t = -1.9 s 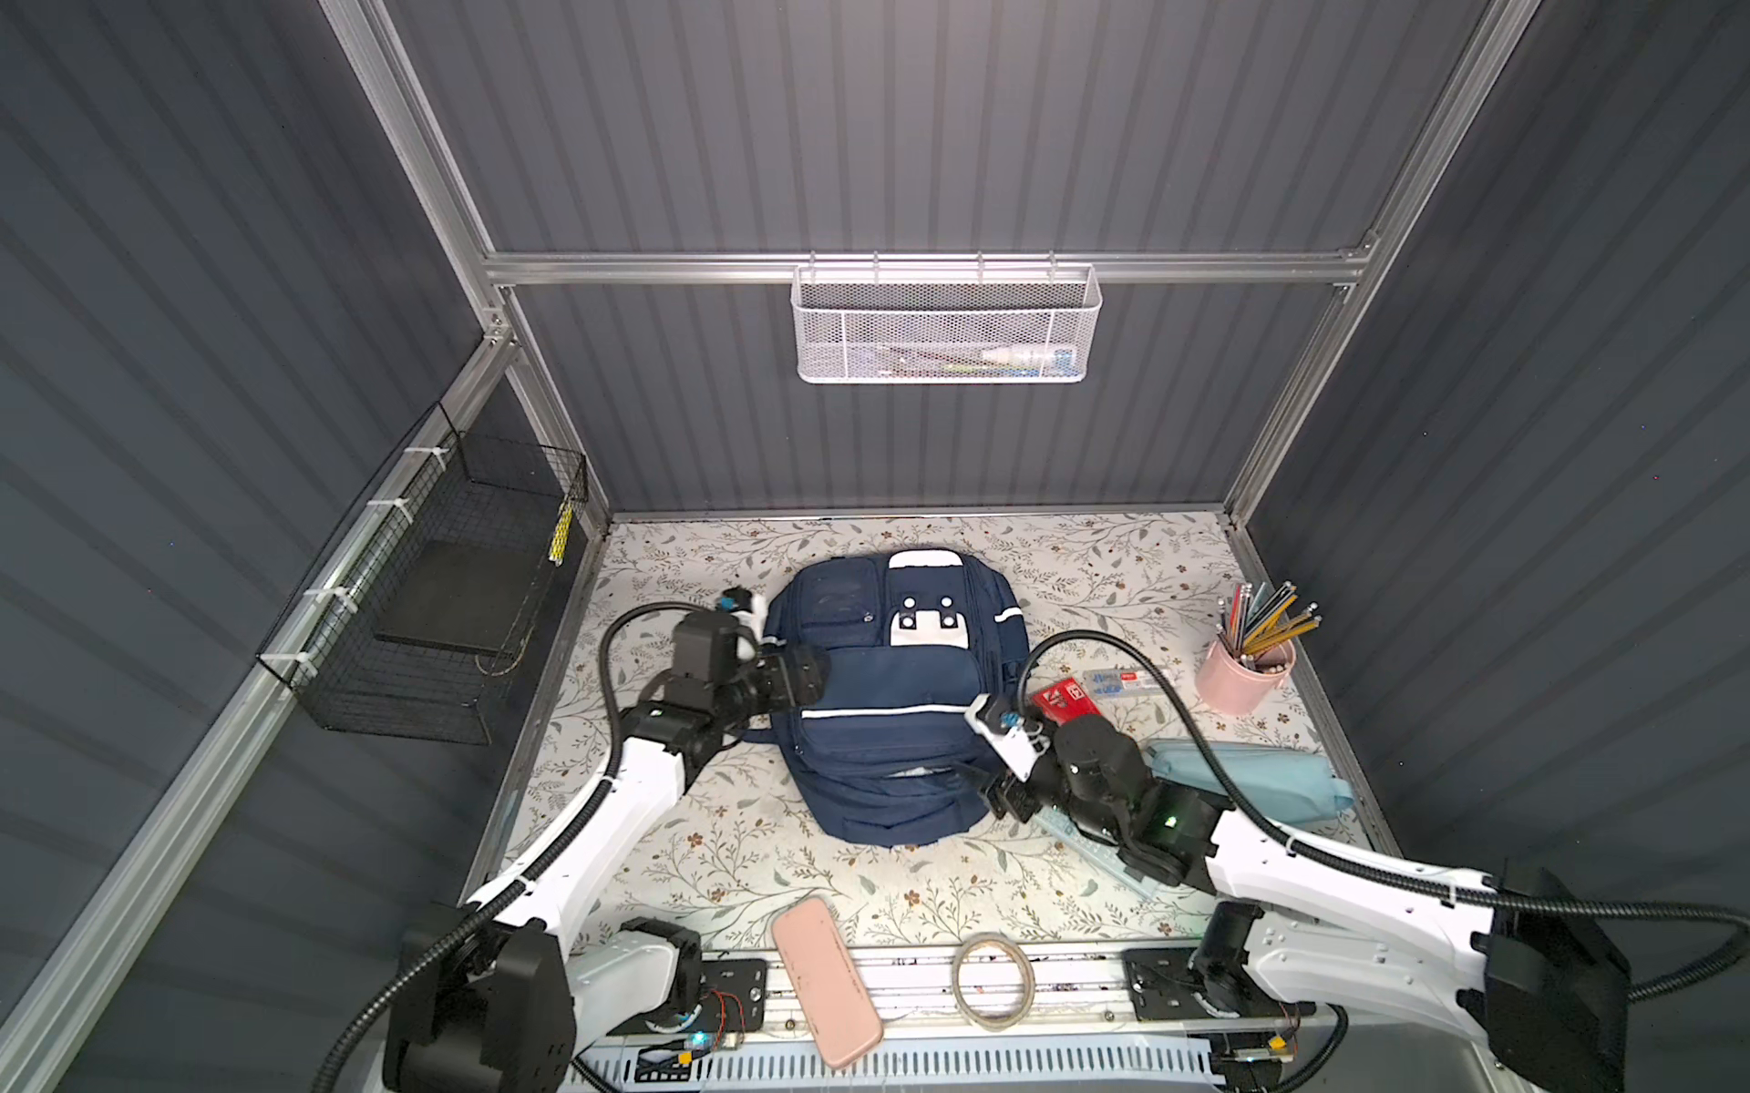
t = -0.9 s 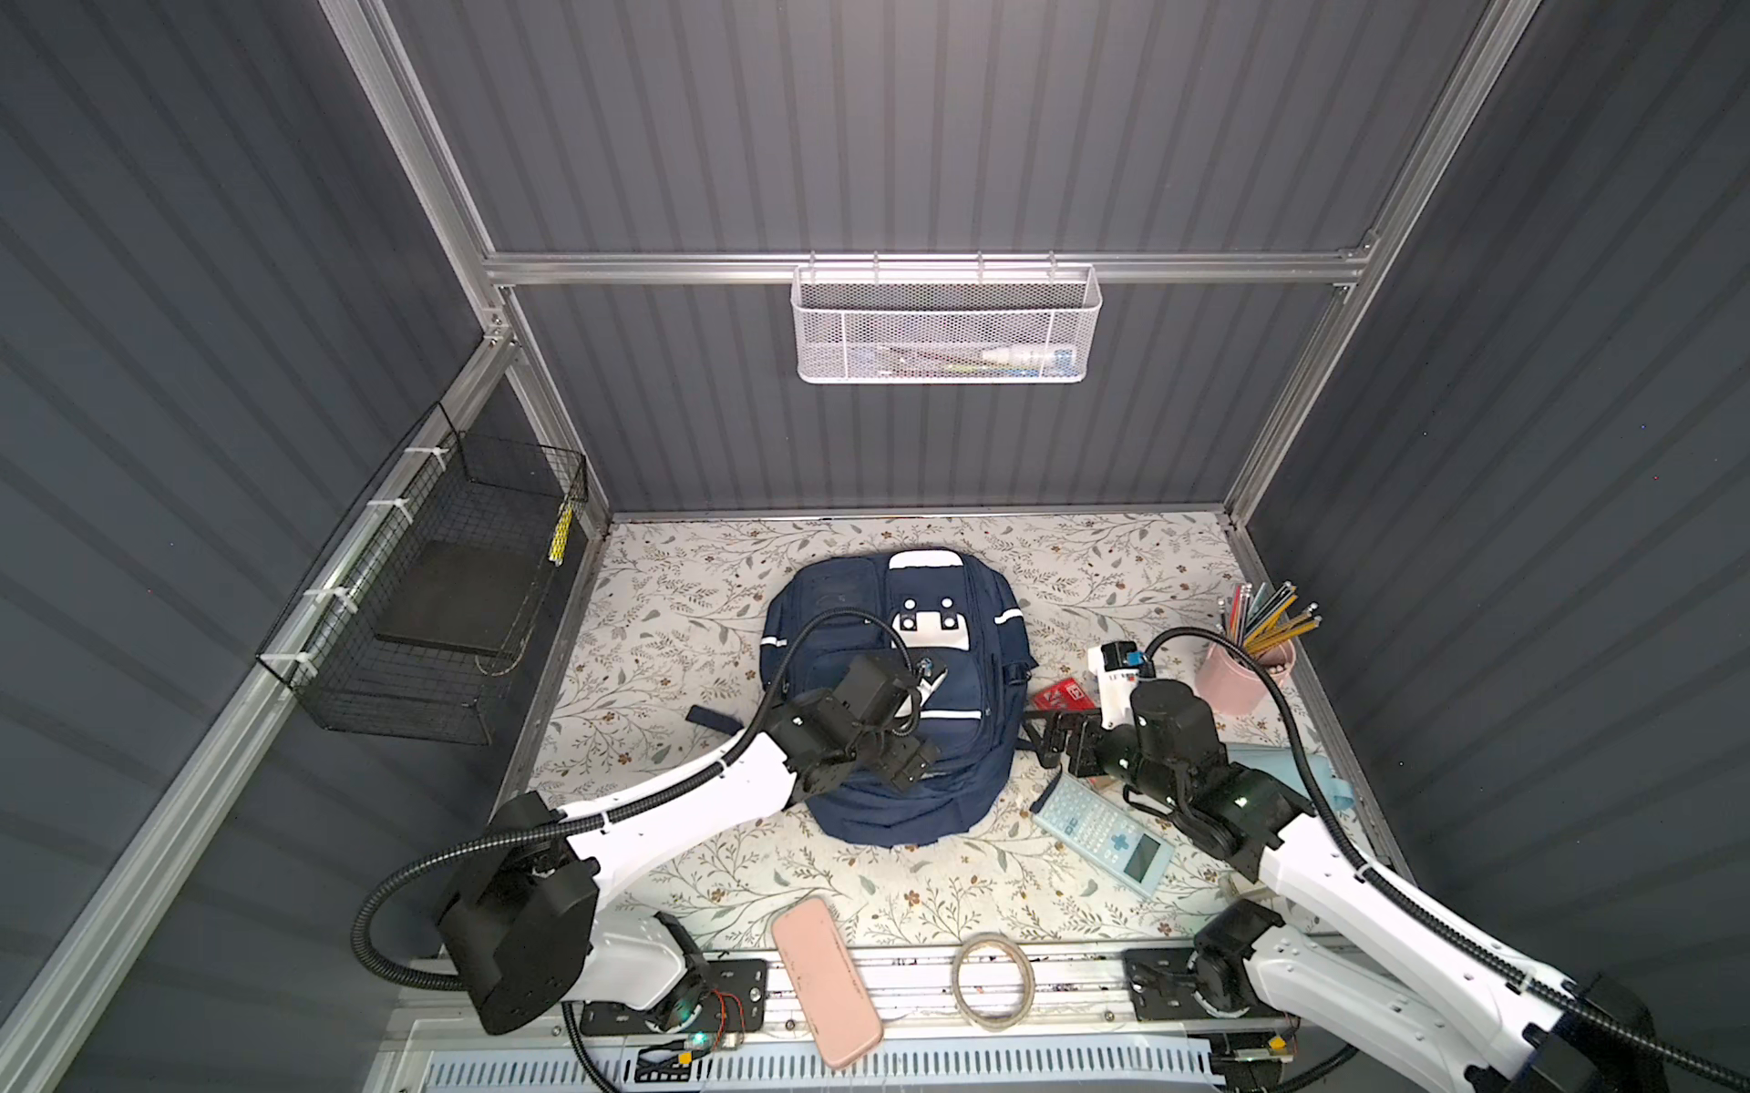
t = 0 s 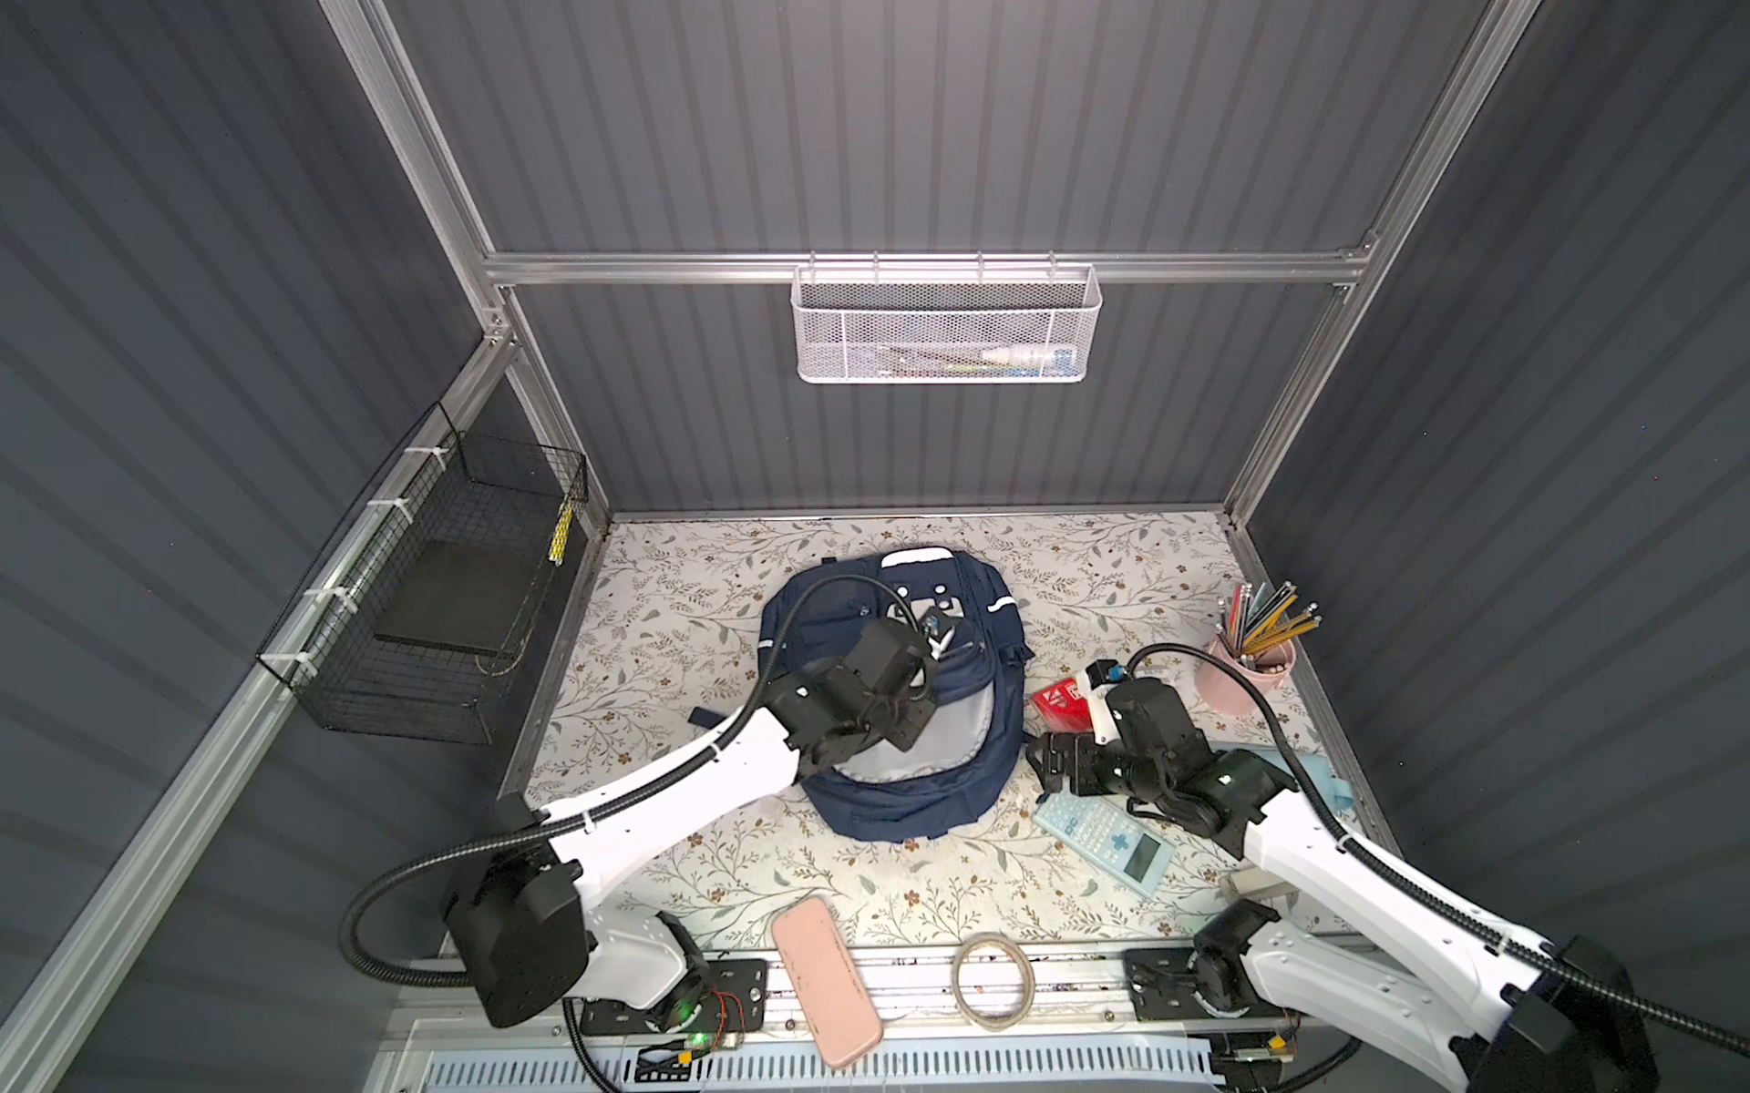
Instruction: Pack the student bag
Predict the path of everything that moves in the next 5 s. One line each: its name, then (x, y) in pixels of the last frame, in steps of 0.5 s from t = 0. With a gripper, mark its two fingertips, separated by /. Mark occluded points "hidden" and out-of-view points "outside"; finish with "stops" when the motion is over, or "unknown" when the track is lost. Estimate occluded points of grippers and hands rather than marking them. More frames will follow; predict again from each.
light blue calculator: (1105, 833) (1105, 833) (1099, 844) (1069, 863) (1069, 872) (1014, 811) (960, 750) hidden hidden hidden (908, 720)
robot's left gripper: (912, 688)/(913, 689) (899, 678)/(900, 678) (902, 682)/(903, 683) (902, 683)/(903, 683) (903, 684)/(904, 684) (904, 681)/(906, 682) (918, 674)/(920, 674) (930, 632)/(931, 632) (898, 595)/(899, 595) (890, 599)/(891, 599) (893, 618)/(894, 618)
robot's right gripper: (1028, 753)/(1089, 751) (1059, 801)/(1126, 811) (1054, 808)/(1120, 824) (1016, 836)/(1083, 831) (1020, 846)/(1087, 837) (1020, 809)/(1080, 805) (938, 718)/(993, 724) (901, 648)/(943, 673) (853, 618)/(891, 647) (856, 623)/(904, 654) (905, 690)/(956, 709)

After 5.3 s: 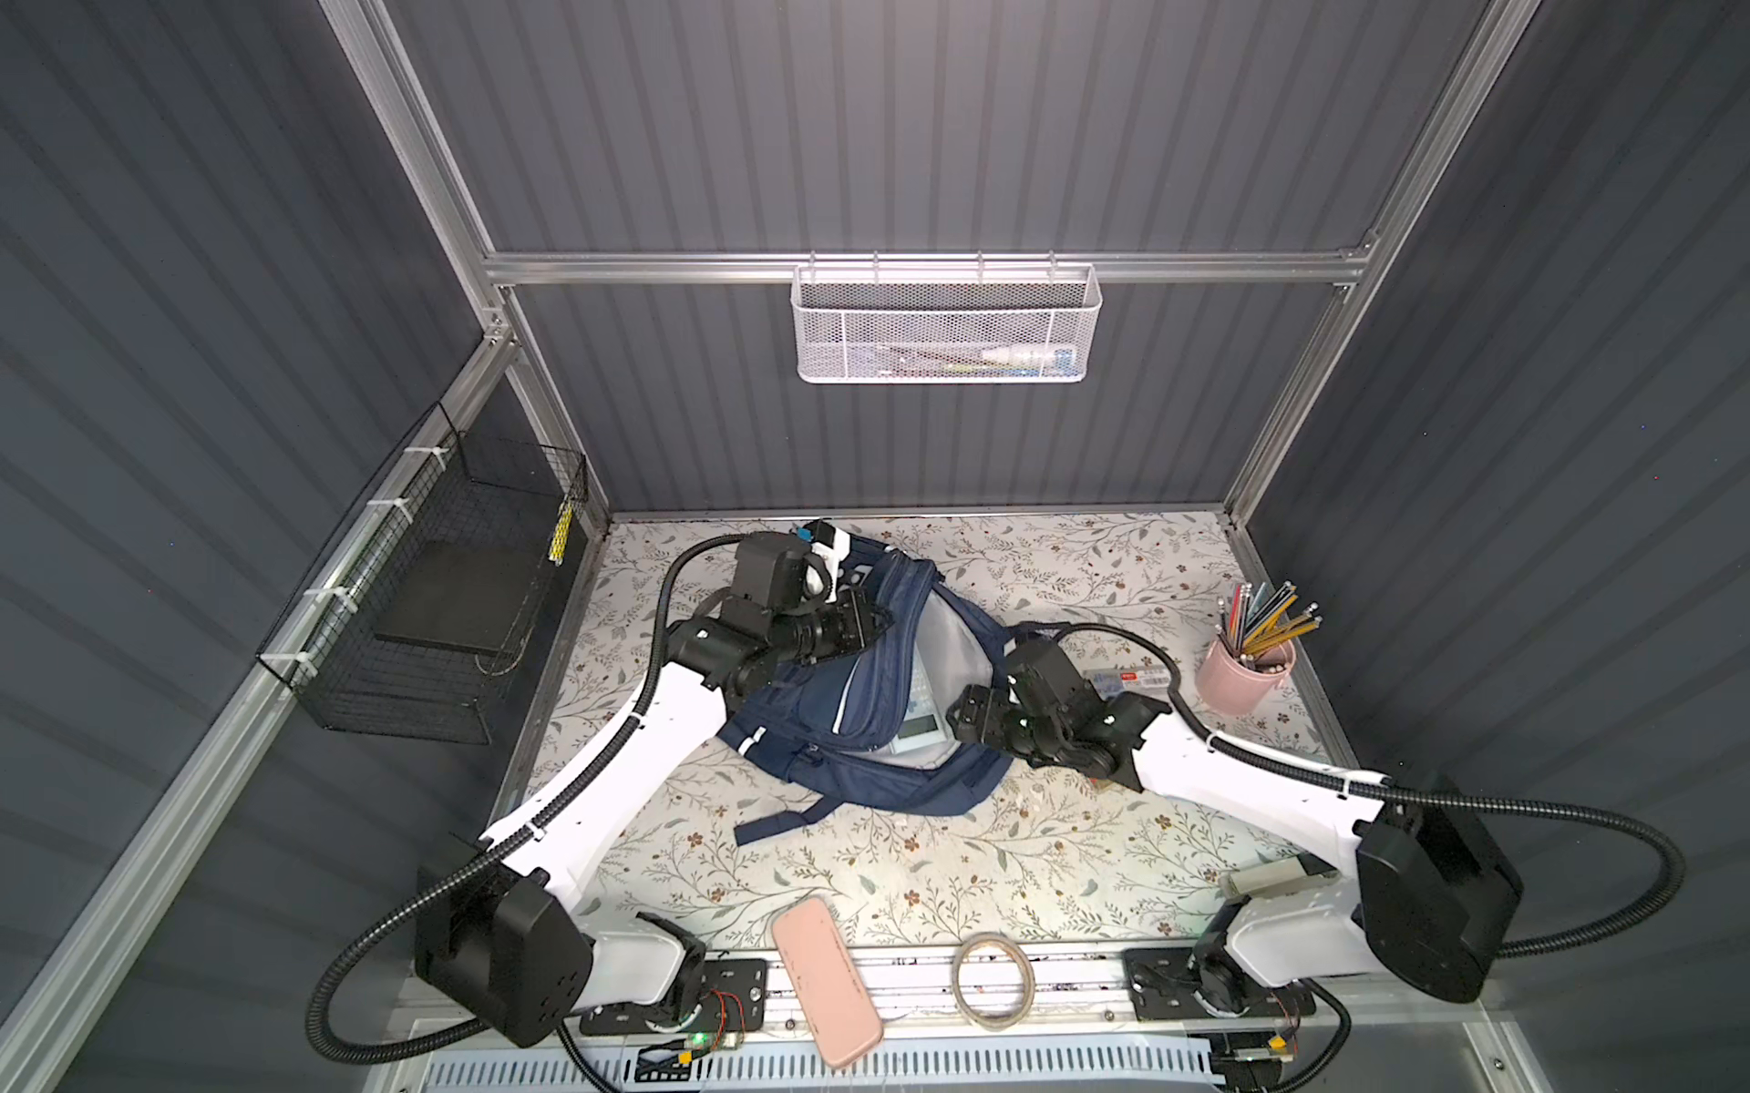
light blue fabric pouch: (1247, 781) (1247, 781) (1245, 781) (1238, 781) (1226, 776) (1150, 747) (1018, 696) hidden hidden hidden hidden
robot's right gripper: (947, 715)/(1001, 731) (1036, 726)/(1101, 748) (1155, 747)/(1223, 787) (1174, 755)/(1226, 790) (1174, 759)/(1206, 781) (1177, 767)/(1178, 768) (1042, 724)/(1042, 725) (876, 656)/(876, 655) (815, 665)/(815, 665) (792, 664)/(805, 665) (856, 687)/(884, 688)

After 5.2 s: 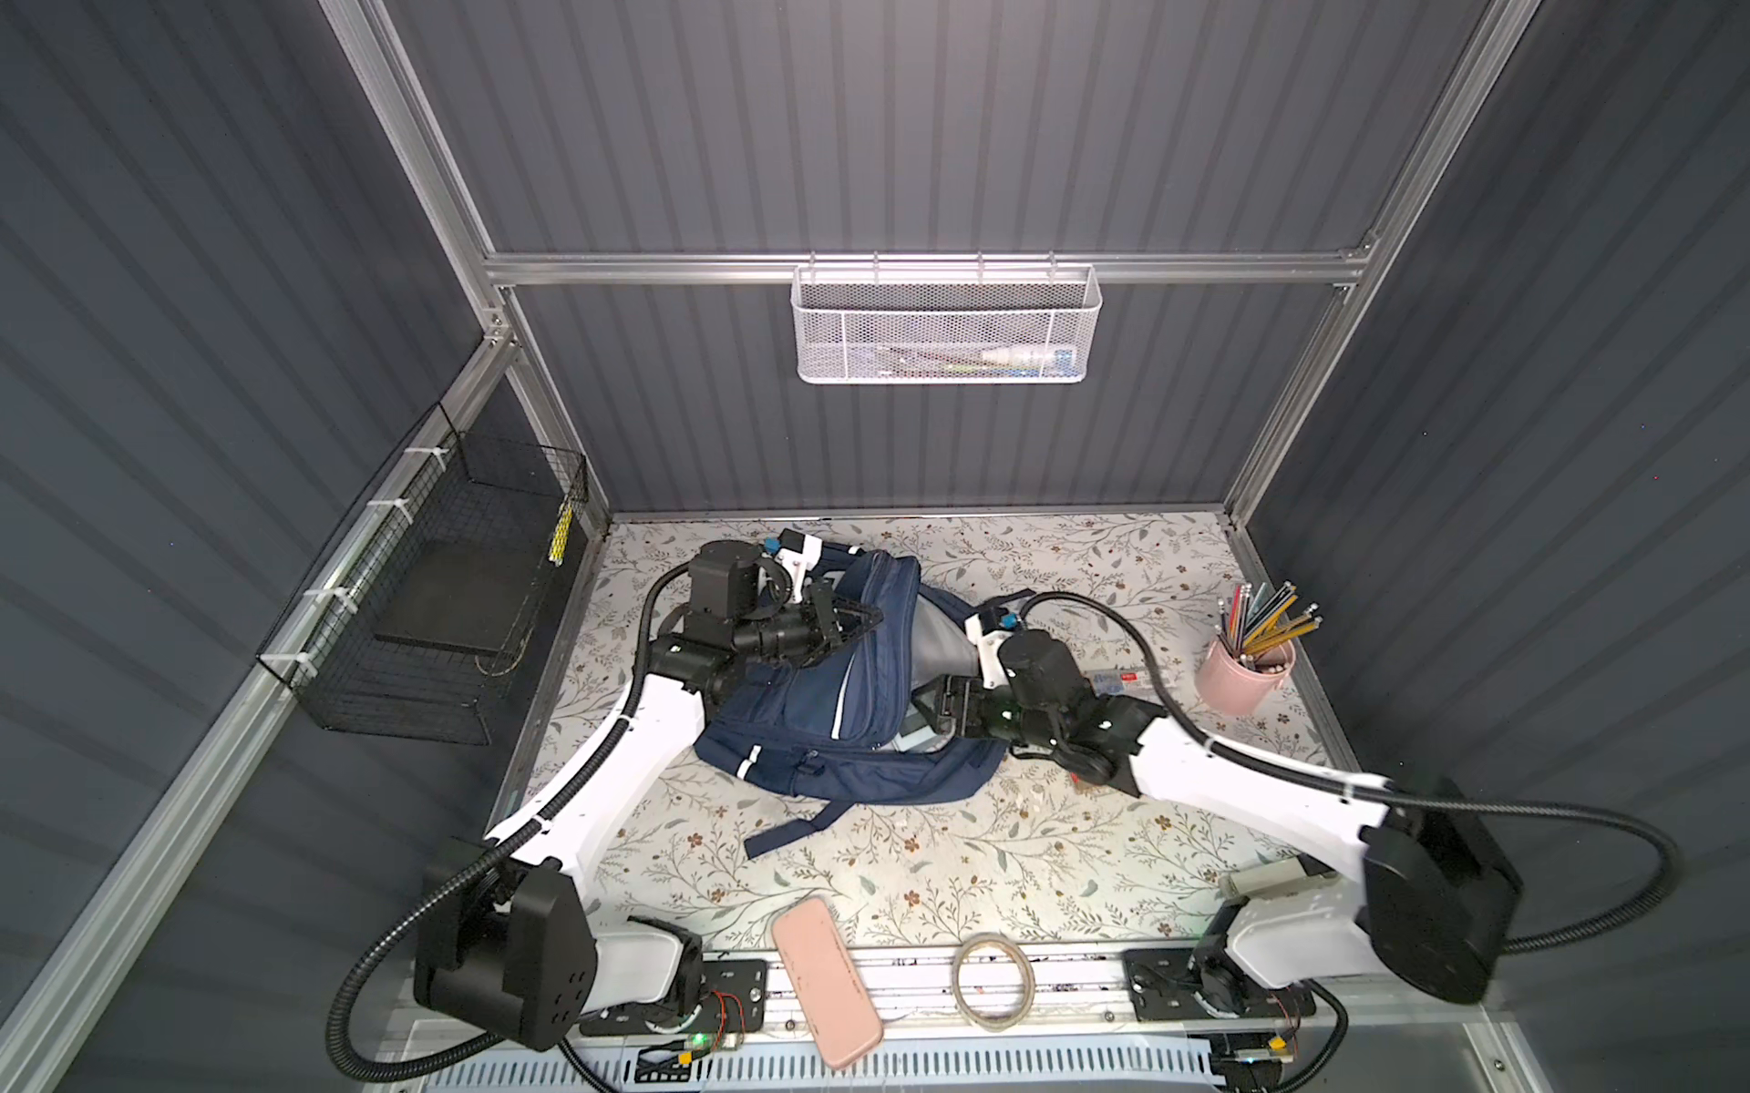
small clear plastic stationery case: (1127, 680) (1127, 680) (1127, 680) (1124, 680) (1121, 684) (1119, 688) (1125, 687) (1129, 683) (1078, 675) (983, 678) (938, 691)
robot's right gripper: (912, 697)/(956, 699) (1064, 741)/(1127, 767) (1076, 668)/(1134, 697) (1094, 667)/(1150, 694) (1087, 668)/(1134, 689) (1092, 690)/(1141, 703) (1108, 691)/(1154, 700) (1113, 686)/(1141, 689) (1085, 665)/(1114, 667) (930, 659)/(956, 662) (910, 670)/(952, 666)

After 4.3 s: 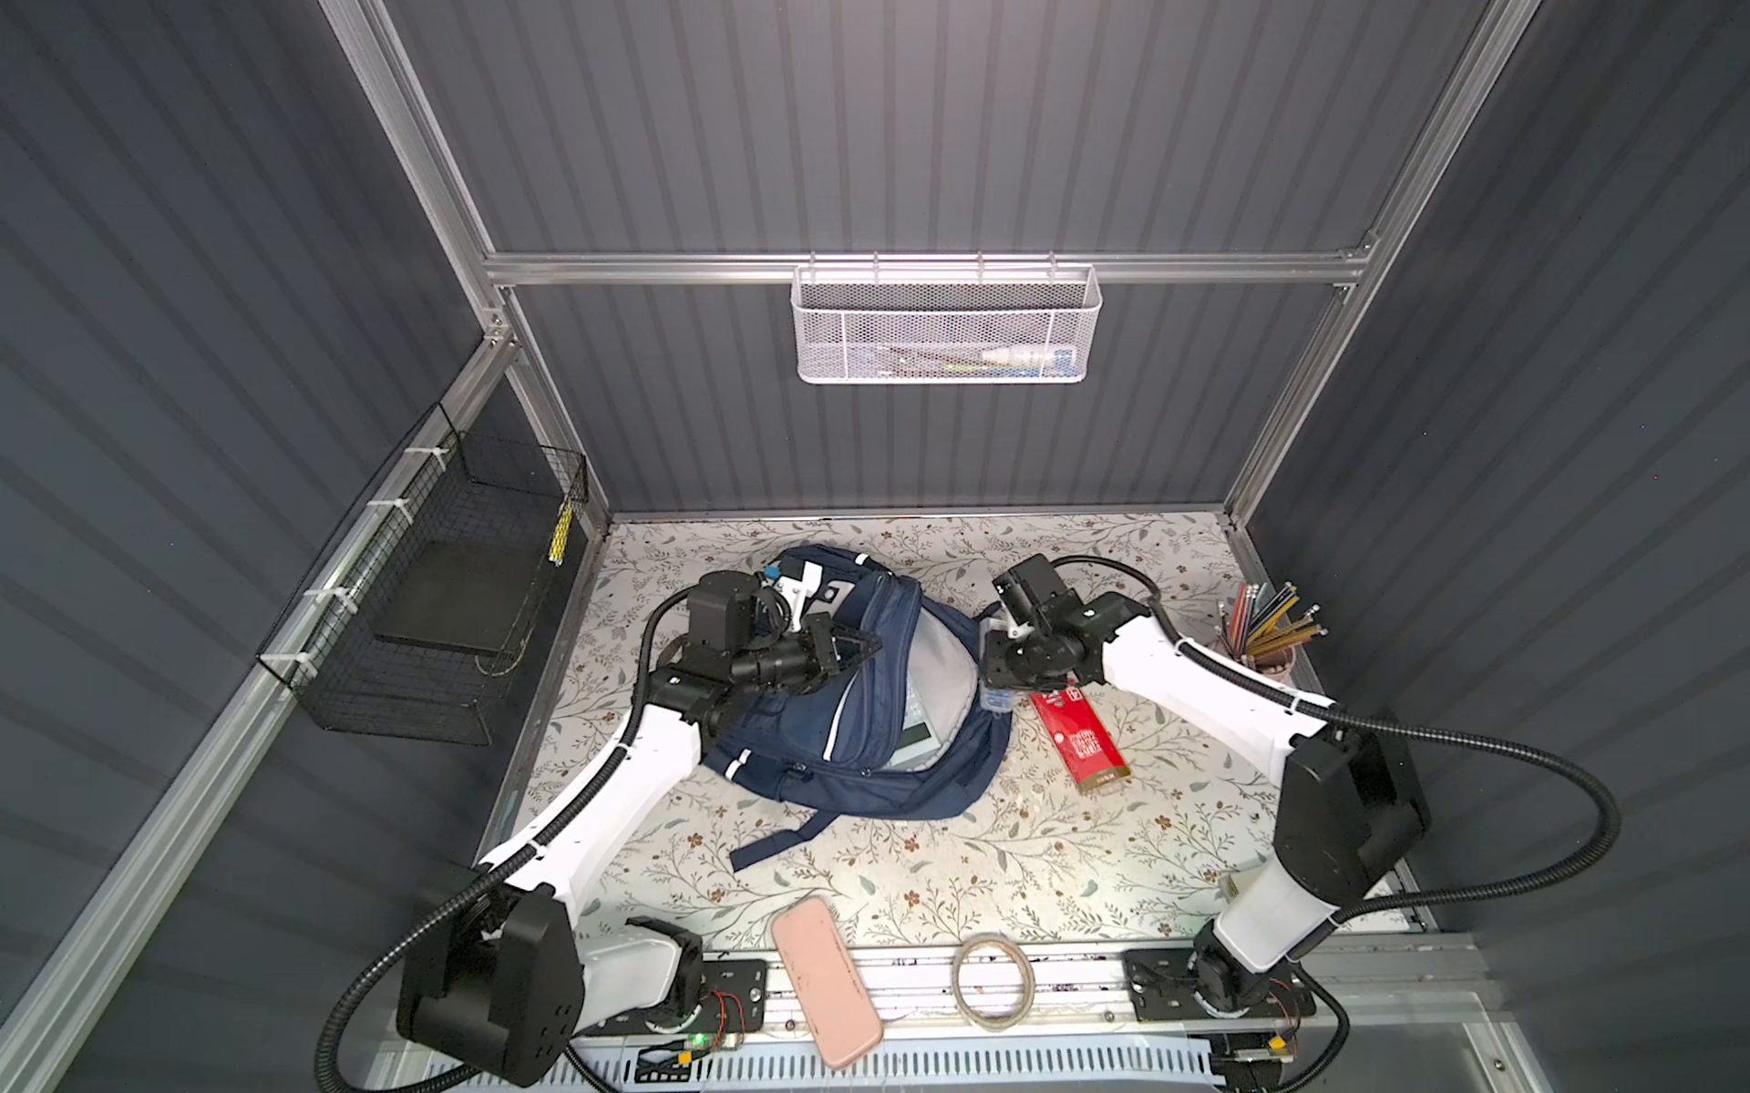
small clear plastic stationery case: (1001, 672) (956, 686) (937, 696) (932, 702) hidden hidden hidden hidden hidden hidden hidden
robot's left gripper: (877, 643)/(878, 643) (879, 639)/(880, 638) (882, 640)/(882, 639) (898, 674)/(911, 664) (830, 654)/(871, 628) (782, 762)/(803, 725) (787, 736)/(796, 720) (793, 727)/(803, 710) (794, 725)/(801, 713) (813, 724)/(819, 714) (815, 720)/(817, 715)
robot's right gripper: (981, 672)/(1008, 675) (909, 665)/(940, 663) (915, 667)/(955, 664) (964, 702)/(1003, 705) (864, 776)/(918, 756) (845, 722)/(898, 719) (862, 711)/(914, 713) (803, 777)/(847, 762) (804, 773)/(825, 770) (822, 746)/(837, 746) (805, 742)/(835, 739)

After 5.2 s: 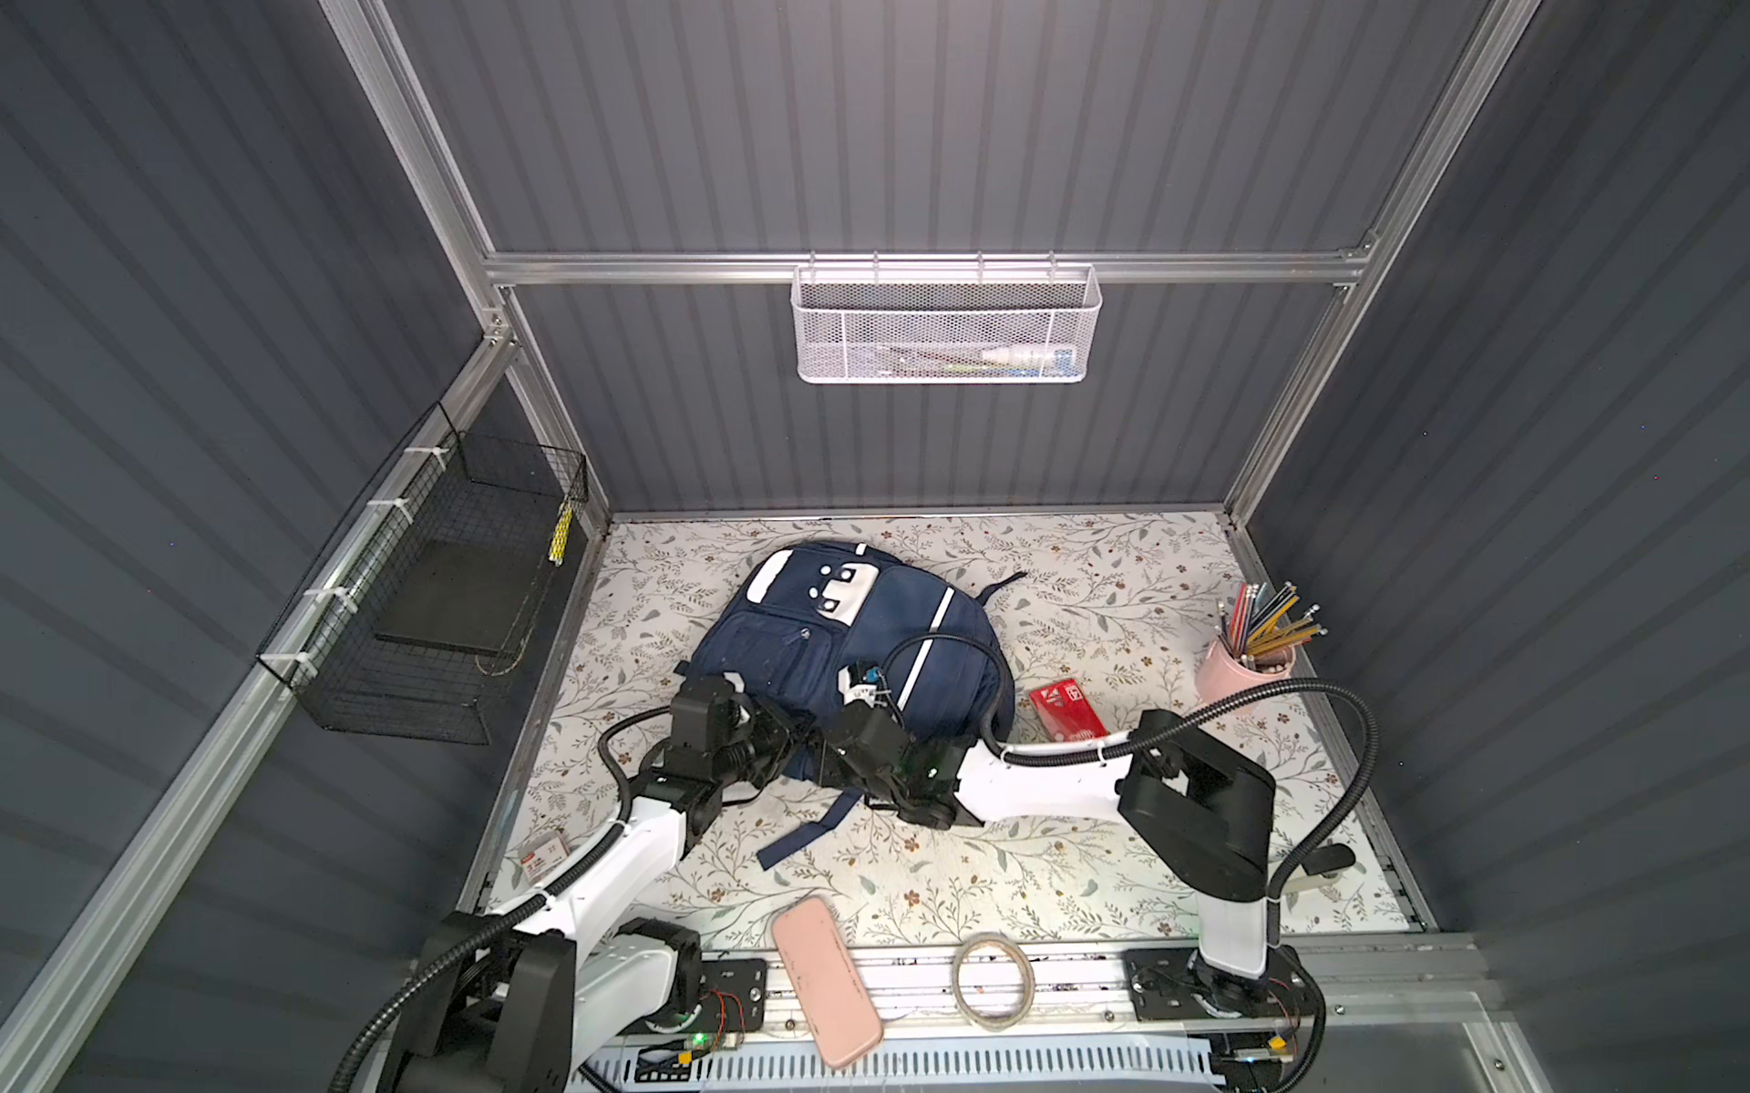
robot's left gripper: (813, 721)/(815, 717) (811, 720)/(813, 716) (811, 722)/(813, 718) (808, 722)/(810, 719) (807, 722)/(809, 719) (777, 703)/(792, 681) (757, 719)/(775, 685) (800, 741)/(802, 735) (799, 737)/(800, 735) (794, 734)/(795, 732) (755, 716)/(771, 694)
robot's right gripper: (807, 741)/(828, 741) (818, 741)/(824, 742) (848, 751)/(851, 752) (907, 767)/(910, 767) (970, 739)/(973, 738) (924, 769)/(927, 768) (815, 757)/(817, 756) (816, 770)/(819, 769) (899, 749)/(902, 748) (949, 696)/(951, 696) (919, 746)/(922, 745)

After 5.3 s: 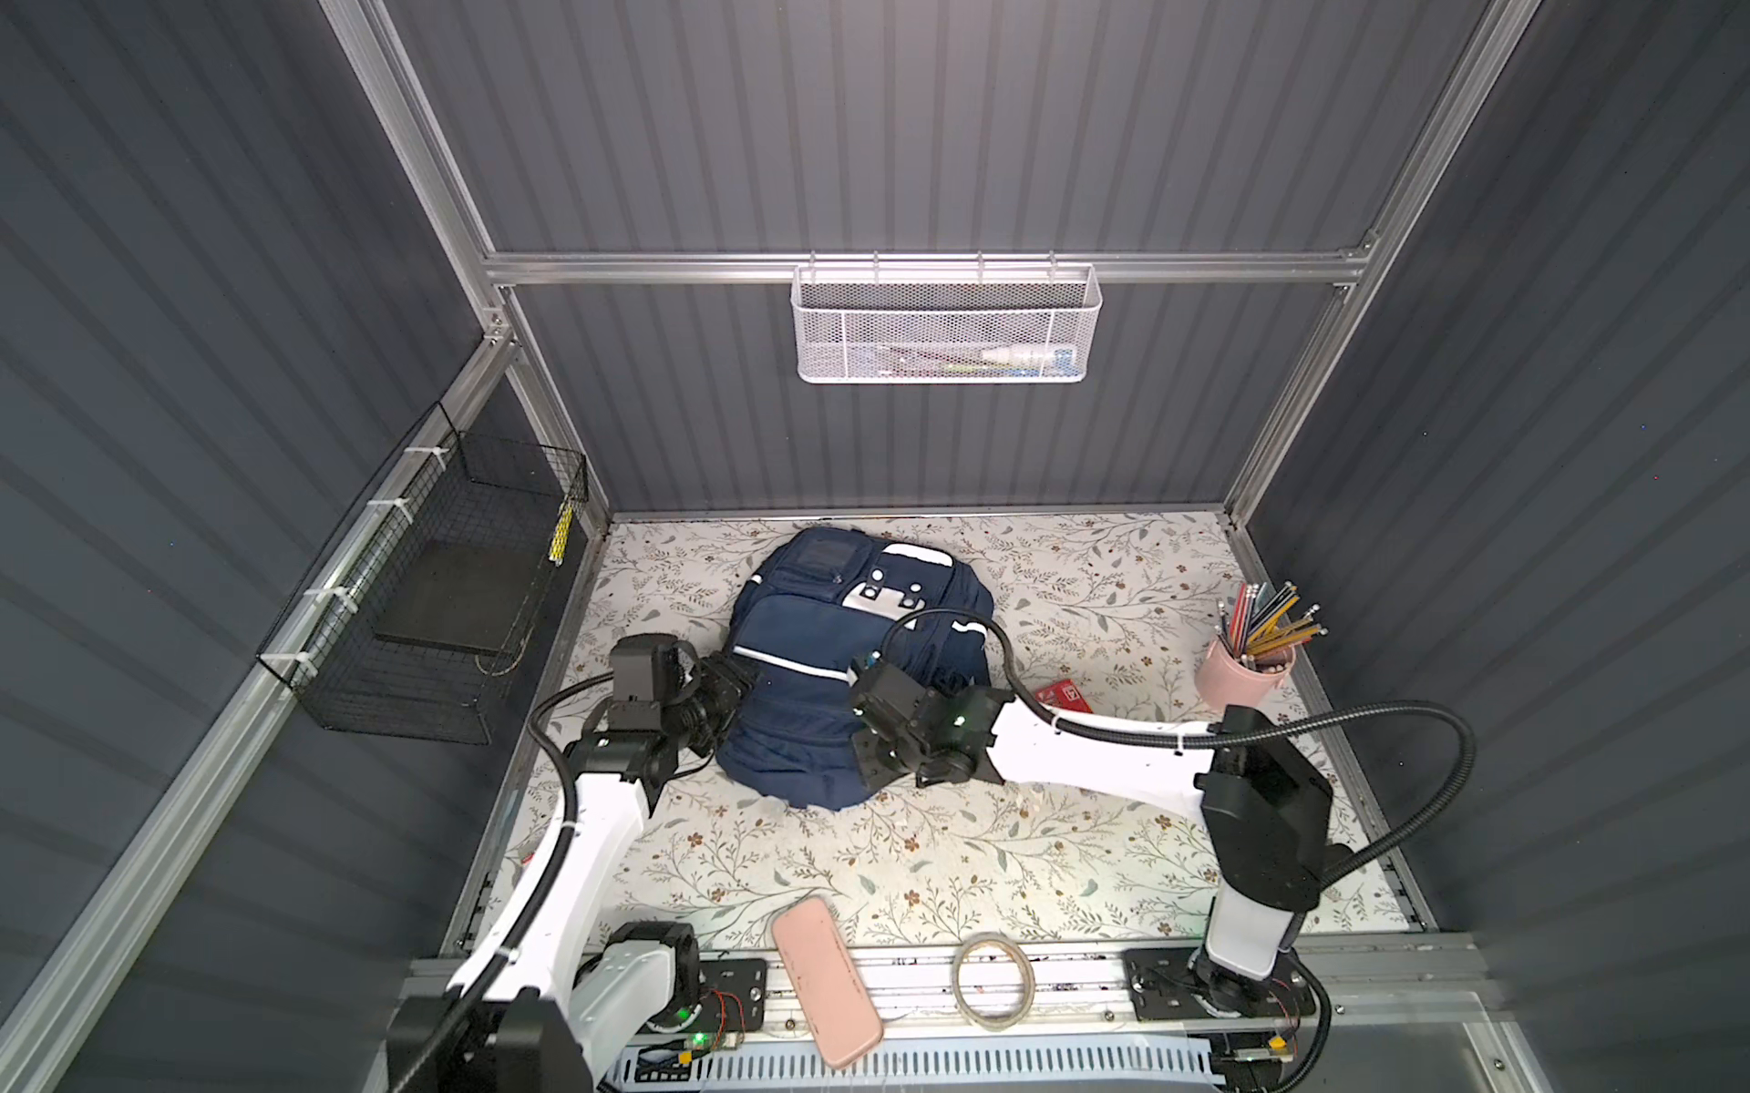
robot's left gripper: (741, 702)/(760, 668) (793, 737)/(800, 719) (796, 723)/(796, 722) (798, 721)/(798, 720) (796, 718)/(797, 717) (772, 727)/(789, 702) (797, 691)/(810, 665) (831, 733)/(851, 708) (878, 750)/(901, 735) (864, 745)/(884, 731) (859, 729)/(880, 714)
robot's right gripper: (862, 753)/(864, 752) (827, 760)/(829, 758) (882, 732)/(884, 731) (933, 679)/(936, 679) (937, 680)/(939, 679) (938, 716)/(969, 705) (898, 656)/(945, 655) (876, 677)/(922, 683) (889, 679)/(890, 680) stops

